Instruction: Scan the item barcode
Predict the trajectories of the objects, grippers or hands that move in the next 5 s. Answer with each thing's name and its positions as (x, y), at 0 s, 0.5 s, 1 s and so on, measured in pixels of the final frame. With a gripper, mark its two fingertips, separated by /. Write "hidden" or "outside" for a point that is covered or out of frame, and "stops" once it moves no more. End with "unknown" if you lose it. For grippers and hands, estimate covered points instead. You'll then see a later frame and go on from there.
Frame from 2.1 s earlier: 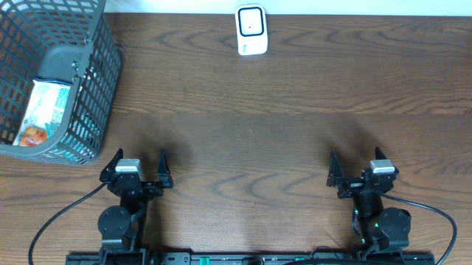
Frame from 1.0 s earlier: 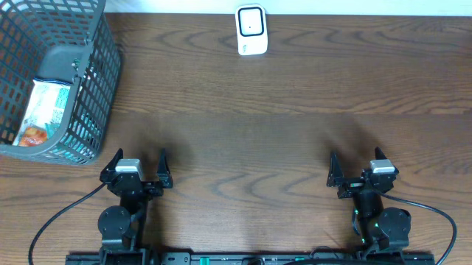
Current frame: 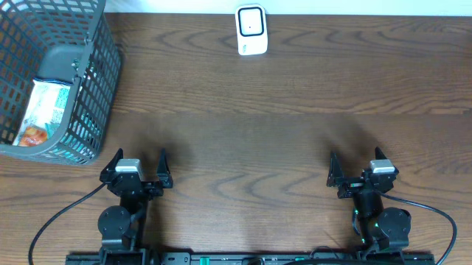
robot's left gripper: (123, 150)/(162, 150) (166, 150)/(193, 161) (90, 125)/(135, 144) outside outside outside/(1, 88) outside/(19, 98) (10, 139)/(33, 117) (29, 143)/(48, 122) (42, 136)/(43, 135) outside

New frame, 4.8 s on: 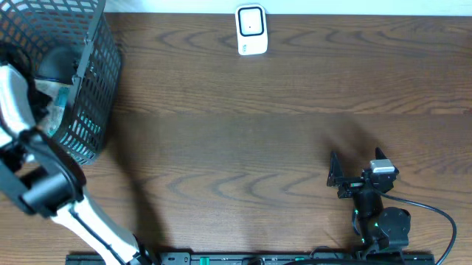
small orange tissue pack: hidden hidden (109, 1) hidden (268, 106) (279, 110) stops
robot's left gripper: (31, 126)/(32, 125) outside outside (248, 54)/(249, 54) (269, 93)/(273, 93) (263, 91)/(279, 94) (98, 2)/outside (9, 87)/(35, 63) (17, 108)/(51, 98) (33, 119)/(65, 116) (46, 120)/(52, 120)

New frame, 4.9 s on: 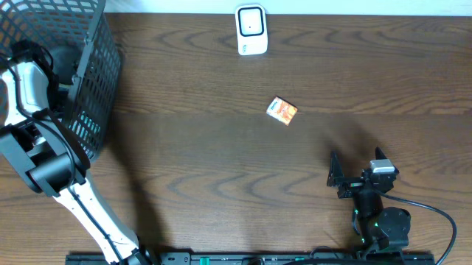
white snack bag with blue edges: (46, 113) (50, 109) (64, 89) (72, 77) (72, 77) (72, 77) (72, 77) (73, 75) (42, 52) (31, 28) (112, 52)
robot's left gripper: (40, 121)/(62, 120) (44, 115)/(45, 114) outside outside/(9, 13) (7, 53)/(46, 37) (44, 70)/(77, 59) (64, 86)/(94, 75) (74, 81)/(76, 81) (48, 56)/(50, 55) outside (188, 24)/(190, 23)

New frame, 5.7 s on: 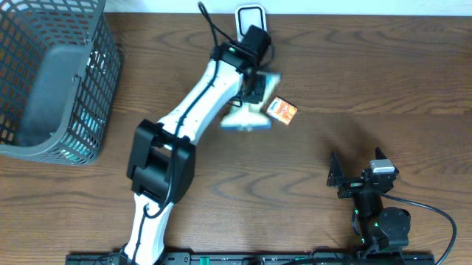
teal soft packet: (68, 140) (68, 140) (68, 140) (68, 140) (68, 140) (68, 140) (66, 137) (63, 131) (31, 84) (24, 82) (13, 54)
robot's left gripper: (241, 94)/(253, 96) (224, 66)/(243, 68) outside/(31, 5) (6, 117)/(35, 92) (53, 139)/(72, 108) (65, 147)/(73, 115) (79, 150)/(81, 130) (70, 135)/(70, 133) outside outside outside

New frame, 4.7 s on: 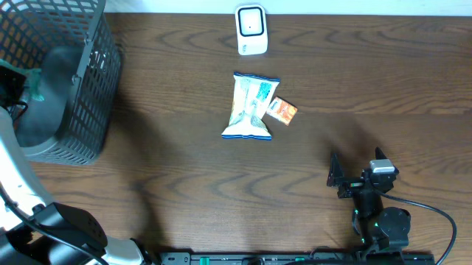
teal soft packet: (21, 81) (7, 35) (115, 41) (216, 85) (216, 106) (215, 111) stops
small teal tissue pack: hidden hidden hidden (201, 90) (199, 105) (193, 108) stops
robot's left gripper: (7, 93)/(9, 90) outside (146, 42)/(148, 41) (207, 86)/(209, 86) (200, 99)/(212, 102) (178, 86)/(200, 91) (94, 18)/(129, 10) outside/(13, 30) (45, 67)/(63, 44) (63, 78)/(81, 54) (73, 71)/(88, 47)

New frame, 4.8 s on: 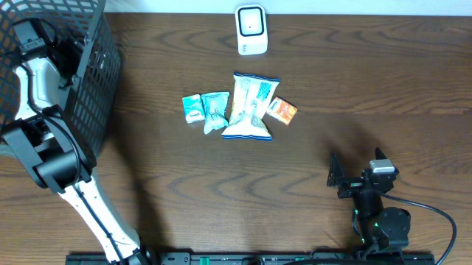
robot's left gripper: (70, 73)/(86, 49) (77, 72)/(90, 51) (79, 71)/(90, 55) (52, 48)/(71, 27) (37, 63)/(63, 51) (42, 61)/(76, 59) (64, 60)/(96, 66) (72, 58)/(102, 65) (83, 60)/(107, 66) (85, 60)/(102, 63) (73, 49)/(92, 51)

